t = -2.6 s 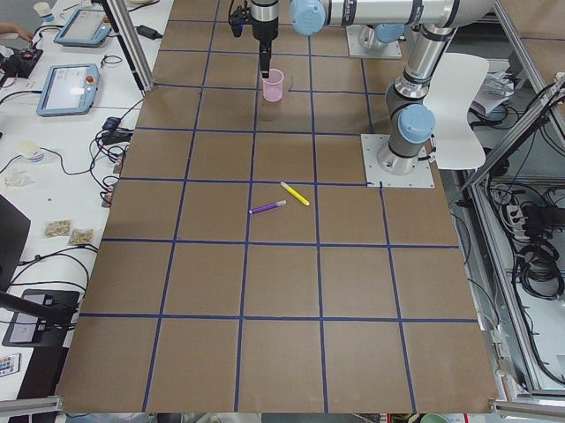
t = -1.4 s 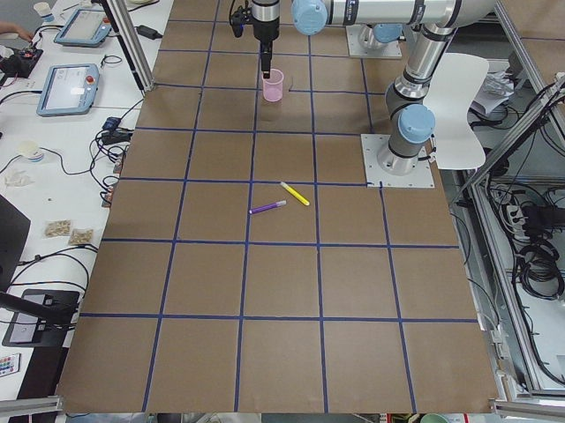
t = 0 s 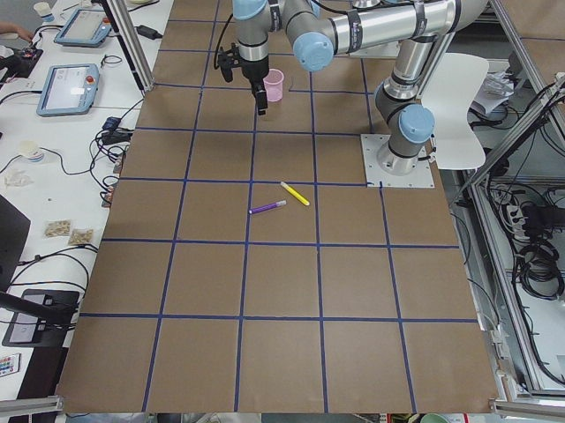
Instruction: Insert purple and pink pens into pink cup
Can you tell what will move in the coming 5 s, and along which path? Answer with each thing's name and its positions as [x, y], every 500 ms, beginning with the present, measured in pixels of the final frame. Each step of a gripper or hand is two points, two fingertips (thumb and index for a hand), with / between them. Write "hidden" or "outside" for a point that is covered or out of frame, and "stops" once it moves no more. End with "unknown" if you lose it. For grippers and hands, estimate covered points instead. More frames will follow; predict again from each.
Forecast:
pink pen: hidden [267, 14] [267, 14] [267, 14] [267, 14] [267, 13] [266, 11] [261, 7] [257, 7] [259, 22] [262, 36]
robot's left gripper: [262, 112]/[257, 92] [261, 139]/[251, 119] [263, 175]/[250, 156] [262, 200]/[250, 182] [263, 211]/[251, 192] [263, 215]/[251, 196] [261, 218]/[249, 200] [260, 219]/[250, 202] [259, 217]/[253, 207] [257, 214]/[255, 211] [247, 209]/[245, 206]
robot's right gripper: outside outside [273, 10]/[258, 10] [273, 13]/[259, 13] [271, 15]/[262, 15] [269, 16]/[264, 16] [267, 12]/[264, 12] [264, 2]/[260, 2] [261, 4]/[257, 4] [262, 17]/[259, 16] [266, 35]/[262, 34]

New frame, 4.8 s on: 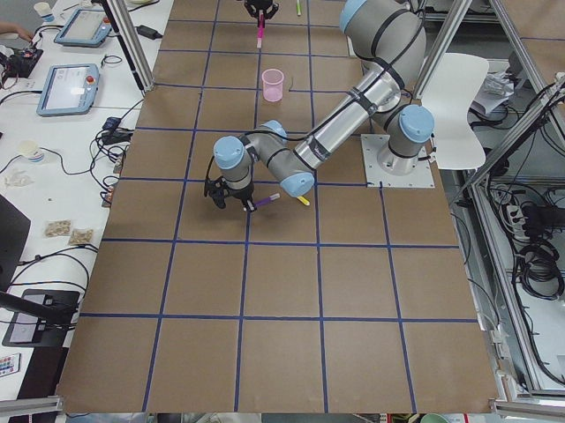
purple pen: [262, 202] [258, 195] [255, 187] [251, 180] [244, 165] [240, 126] [240, 90] [249, 79] [258, 67] [262, 67] [264, 71]
pink pen: [260, 31] [264, 46] [267, 61] [271, 76] hidden hidden [272, 81] stops
robot's left gripper: [252, 211]/[250, 208] [243, 204]/[241, 200] [239, 192]/[237, 188] [238, 188]/[236, 184] [231, 172]/[230, 168] [221, 129]/[220, 126] [225, 95]/[225, 92] [237, 73]/[236, 70] [246, 68]/[245, 65] [253, 69]/[252, 66] [254, 73]/[253, 70]
robot's right gripper: [264, 27]/[260, 27] [271, 48]/[267, 48] [275, 60]/[271, 60] [276, 67]/[270, 66] [275, 48]/[256, 45] [268, 2]/outside outside outside outside stops

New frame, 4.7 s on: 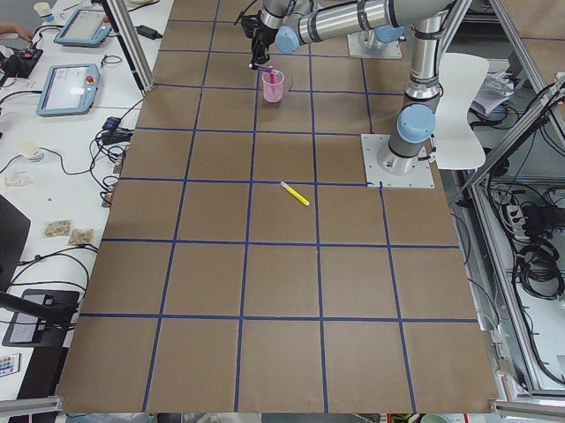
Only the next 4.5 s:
purple pen: [263, 69] [264, 72] [265, 74] [268, 82] [271, 86] stops
human hand: [30, 37]/[34, 41] [30, 37]/[34, 41] [30, 37]/[34, 41] [31, 33]/[36, 34] [32, 31]/[38, 30] outside outside outside outside outside
robot's left gripper: [254, 70]/[253, 68] [255, 74]/[253, 71] [255, 77]/[254, 75] [256, 79]/[253, 74] [259, 80]/[252, 67] [252, 80]/[247, 65] [246, 77]/[245, 62] [255, 71]/[257, 54] [262, 80]/[264, 63] [272, 85]/[273, 68]

